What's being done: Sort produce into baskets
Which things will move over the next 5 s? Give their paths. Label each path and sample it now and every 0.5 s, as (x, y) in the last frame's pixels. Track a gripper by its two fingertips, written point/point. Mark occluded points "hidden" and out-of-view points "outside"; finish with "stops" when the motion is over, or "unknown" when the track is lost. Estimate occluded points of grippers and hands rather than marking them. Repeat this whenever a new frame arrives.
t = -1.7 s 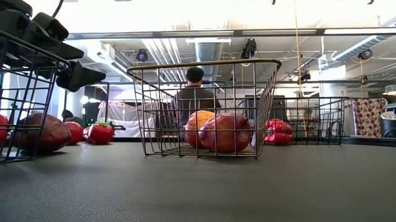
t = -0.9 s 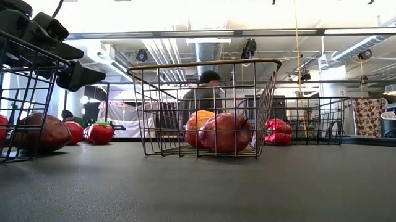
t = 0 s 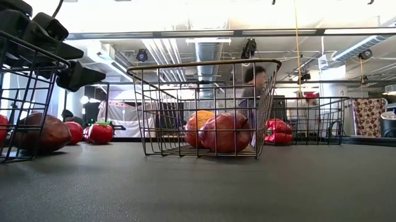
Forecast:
dark red pear: hidden hidden hidden (309, 2) (231, 44) (235, 73) (238, 92) (229, 108) (233, 118) (235, 124) (235, 124)
yellow-red mango: (202, 129) (202, 129) (202, 129) (202, 129) (202, 129) (202, 129) (199, 129) (188, 129) stops
right gripper: outside outside outside outside (216, 52)/(234, 47) (227, 79)/(239, 77) (231, 94)/(242, 91) (220, 109)/(233, 106) outside outside outside

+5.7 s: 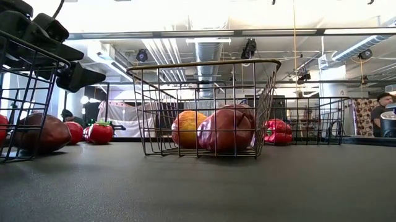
red tomato: hidden hidden hidden hidden hidden (349, 132) (303, 132) (247, 131) (238, 131) stops
right gripper: outside outside outside outside outside (395, 139)/(384, 126) (349, 142)/(338, 131) (291, 116)/(285, 110) (321, 95)/(316, 91) (372, 77)/(365, 74) outside

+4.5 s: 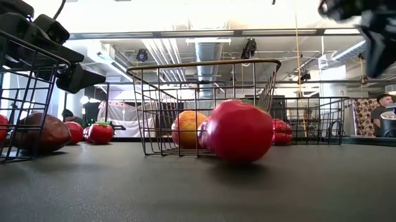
red tomato: (239, 131) (237, 132) (227, 133) (234, 133) (233, 133) (233, 133) (233, 133) (211, 132) (156, 132) (117, 133) (109, 135)
red tomato: hidden hidden hidden hidden hidden hidden (375, 110) (318, 110) (244, 123) (197, 129) (209, 134)
right gripper: (372, 77)/(365, 74) outside outside outside outside outside outside (321, 114)/(313, 104) (232, 128)/(236, 119) (174, 134)/(187, 125) (165, 136)/(192, 126)

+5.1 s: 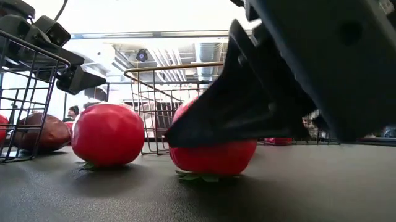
left gripper: (106, 80)/(84, 59) (109, 58)/(90, 30) (110, 38)/(97, 5) (107, 30)/(111, 7) (102, 42)/(120, 35) (93, 68)/(111, 70) (85, 95)/(102, 102) (84, 116)/(106, 121) (86, 128)/(112, 131) (89, 134)/(115, 135) (90, 135)/(116, 136)
right gripper: (165, 137)/(195, 126) outside outside (225, 17)/(242, 10) (218, 36)/(237, 32) (191, 9)/(212, 11) (189, 14)/(209, 21) (183, 26)/(201, 32) (183, 37)/(200, 42) (182, 46)/(198, 50) (184, 52)/(200, 55)

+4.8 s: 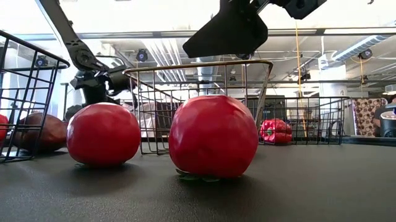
left gripper: (90, 136)/(115, 137) (92, 134)/(116, 136) (116, 91)/(133, 73) outside outside outside outside outside outside outside outside
right gripper: (183, 47)/(199, 51) (186, 59)/(201, 61) (178, 49)/(196, 52) (183, 57)/(199, 58) (187, 66)/(203, 65) (186, 69)/(202, 68) (185, 71)/(201, 69) (186, 73)/(202, 72) stops

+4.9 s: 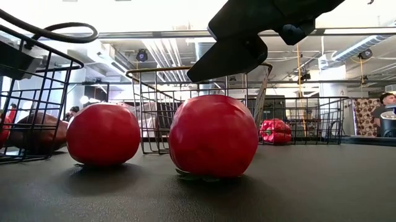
red tomato: (1, 129) (1, 129) (1, 129) (1, 129) (1, 129) (2, 130) (11, 132) stops
brass wire basket: (199, 110) (199, 110) (199, 110) (199, 110) (200, 110) (199, 110) (199, 111) (199, 111) (199, 111) (207, 108) (214, 103)
black wire basket: (33, 97) (33, 97) (33, 97) (33, 97) (34, 98) (37, 98) (45, 99) stops
left gripper: outside outside outside (87, 97)/(100, 109) (82, 114)/(101, 123) (88, 130)/(112, 134) (95, 133)/(119, 136) (95, 133)/(119, 136) (96, 133)/(121, 135) (119, 125)/(134, 127) (137, 112)/(145, 115)
right gripper: (188, 76)/(204, 74) (183, 73)/(199, 71) (196, 80)/(200, 79) (222, 93)/(207, 94) (242, 110)/(222, 102) (246, 122)/(229, 108) (244, 126)/(230, 110) (241, 126)/(228, 110) (236, 120)/(225, 107) (228, 106)/(229, 106) (218, 91)/(231, 104)

